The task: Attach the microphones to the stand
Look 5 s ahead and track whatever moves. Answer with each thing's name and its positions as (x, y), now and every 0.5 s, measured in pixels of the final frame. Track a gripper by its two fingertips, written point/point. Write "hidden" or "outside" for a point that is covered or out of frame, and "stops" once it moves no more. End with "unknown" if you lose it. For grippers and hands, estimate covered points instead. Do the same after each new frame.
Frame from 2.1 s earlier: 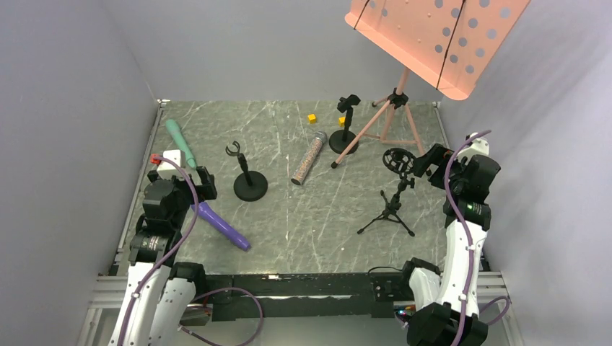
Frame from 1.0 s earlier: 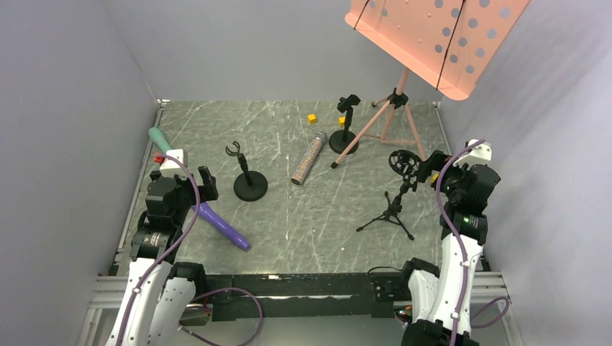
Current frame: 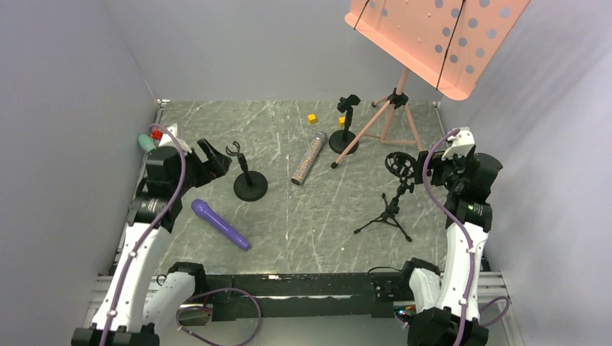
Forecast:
black round-base microphone stand: (248, 177) (248, 177) (248, 177) (248, 178) (255, 182) (281, 197) (287, 209) (295, 215) stops
robot's left gripper: (206, 168)/(229, 159) (211, 166)/(234, 153) (215, 160)/(235, 148) (228, 150)/(229, 150) (238, 155)/(238, 155) (276, 172)/(276, 172) (287, 183)/(287, 183) (291, 188)/(291, 188) (292, 183)/(300, 190) (263, 172)/(282, 189) (265, 201)/(280, 218)
robot's right gripper: (414, 163)/(444, 159) (413, 164)/(443, 159) (413, 164)/(444, 159) (413, 164)/(444, 159) (415, 164)/(447, 160) (425, 168)/(457, 163) (412, 173)/(442, 162) (393, 181)/(416, 161) (361, 200)/(369, 169) (338, 218)/(331, 186) (315, 199)/(311, 181)

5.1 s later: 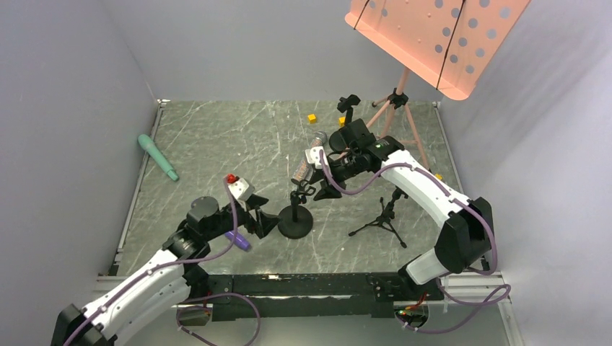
green microphone: (158, 156) (158, 156) (158, 156) (158, 156) (158, 156) (158, 156) hidden (158, 156) (160, 155) (171, 147) (231, 111)
black round-base microphone stand: (295, 215) (296, 215) (290, 213) (282, 210) stops
robot's left gripper: (268, 200)/(282, 217) (291, 197)/(298, 207) (294, 199)/(297, 203) (281, 192)/(283, 197) (277, 198)/(279, 202) (249, 179)/(270, 196) (171, 177)/(191, 159) (157, 171)/(173, 159) (166, 168)/(172, 164) (176, 160)/(182, 155) (251, 127)/(257, 130)
robot's right gripper: (314, 199)/(309, 184) (309, 196)/(308, 191) (307, 198)/(306, 195) (304, 213)/(300, 198) (320, 201)/(318, 181) (324, 212)/(322, 188) (327, 214)/(324, 190) (327, 218)/(325, 194) (326, 223)/(323, 199) (328, 216)/(326, 191) (316, 174)/(316, 147)

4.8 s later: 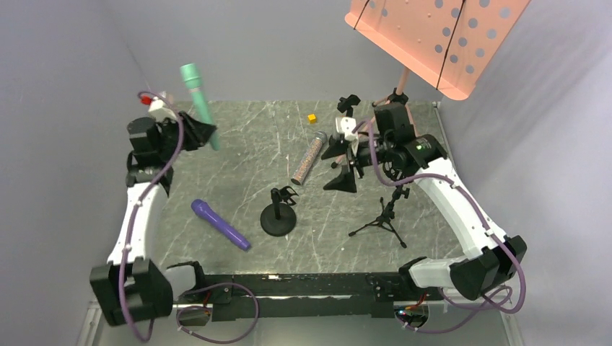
green microphone: (199, 105) (283, 119) (312, 127) (318, 131) (318, 145) (318, 152) (318, 152) (298, 156) (258, 169) (241, 173) (243, 169)
robot's left gripper: (208, 128)/(215, 127) (294, 141)/(298, 146) (320, 152)/(325, 156) (320, 157)/(328, 166) (293, 140)/(307, 162) (320, 146)/(330, 160) (326, 148)/(329, 154) (306, 152)/(311, 158) (259, 166)/(265, 174) (248, 167)/(256, 174) (246, 164)/(254, 170)
robot's right gripper: (323, 188)/(321, 159) (311, 160)/(309, 139) (310, 155)/(308, 142) (312, 152)/(312, 147) (316, 166)/(316, 159) (317, 172)/(316, 165) (317, 173)/(316, 165) (319, 184)/(319, 160) (311, 178)/(311, 177) (299, 197)/(299, 197) (293, 196)/(293, 196)

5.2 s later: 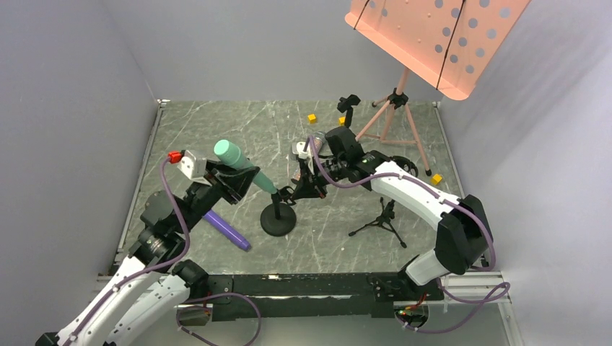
green microphone: (245, 166) (258, 167) (258, 167) (264, 166) (268, 165) (270, 168) (273, 173) (279, 179) (282, 184) stops
robot's left gripper: (250, 160)/(258, 165) (262, 162)/(269, 165) (263, 162)/(270, 165) (268, 161)/(274, 163) (272, 160)/(278, 164) (275, 167)/(282, 172) (279, 169)/(285, 174) (284, 179)/(289, 184) (286, 182)/(291, 186) (273, 188)/(291, 197) (257, 186)/(276, 206)
robot's right gripper: (292, 197)/(292, 197) (292, 201)/(292, 197) (292, 202)/(292, 193) (293, 202)/(293, 192) (294, 202)/(294, 191) (293, 206)/(293, 193) (296, 209)/(296, 194) (306, 202)/(306, 183) (311, 208)/(310, 189) (319, 211)/(317, 189) (324, 215)/(320, 188)

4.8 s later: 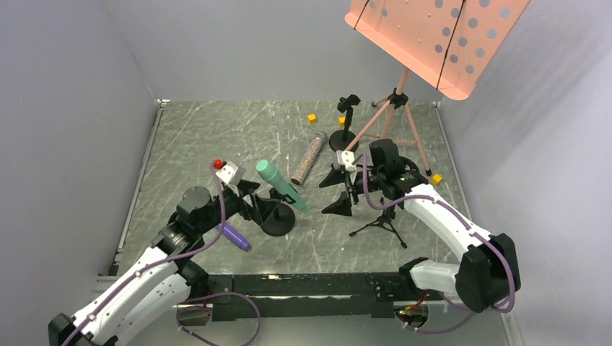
green microphone: (281, 185) (281, 185) (281, 185) (283, 187) (279, 178) (253, 143) (209, 108) (174, 83) (166, 84) stops
black round-base microphone stand: (278, 214) (278, 214) (278, 214) (278, 214) (274, 208) (253, 180) (216, 147) (187, 121) stops
robot's left gripper: (260, 185)/(279, 200) (258, 185)/(275, 210) (270, 186)/(277, 204) (279, 192)/(281, 201) (276, 191)/(278, 196) (250, 156)/(254, 159) (199, 108)/(204, 109) (176, 99)/(181, 99) (161, 105)/(187, 104) (151, 132)/(178, 122) (172, 147)/(198, 141)
robot's right gripper: (322, 211)/(319, 186) (325, 217)/(320, 189) (325, 218)/(319, 189) (325, 219)/(320, 191) (326, 220)/(320, 192) (326, 220)/(320, 192) (326, 226)/(319, 199) (325, 229)/(318, 203) (325, 230)/(317, 205) (327, 230)/(319, 203) (324, 225)/(313, 197)

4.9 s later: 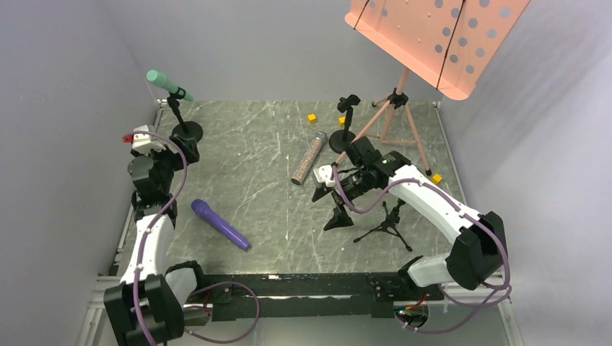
black tripod stand with shock mount: (395, 205) (395, 205) (395, 205) (395, 205) (395, 205) (395, 205) (365, 200) (329, 197) (311, 198) stops
robot's left gripper: (168, 147)/(193, 139) (197, 164)/(220, 163) (209, 173)/(230, 175) (212, 175)/(232, 177) (213, 175)/(233, 178) (213, 175)/(233, 178) (213, 175)/(233, 178) (214, 175)/(234, 179) (214, 176)/(234, 179) (214, 177)/(234, 179) (201, 195)/(223, 187)
robot's right gripper: (324, 229)/(313, 201) (327, 192)/(330, 160) (382, 163)/(404, 145) (397, 167)/(405, 163) (394, 175)/(403, 171) (396, 173)/(397, 173) (380, 171)/(381, 170) (320, 174)/(320, 174) (303, 186)/(304, 173) (313, 167)/(315, 149) (355, 176)/(365, 159)

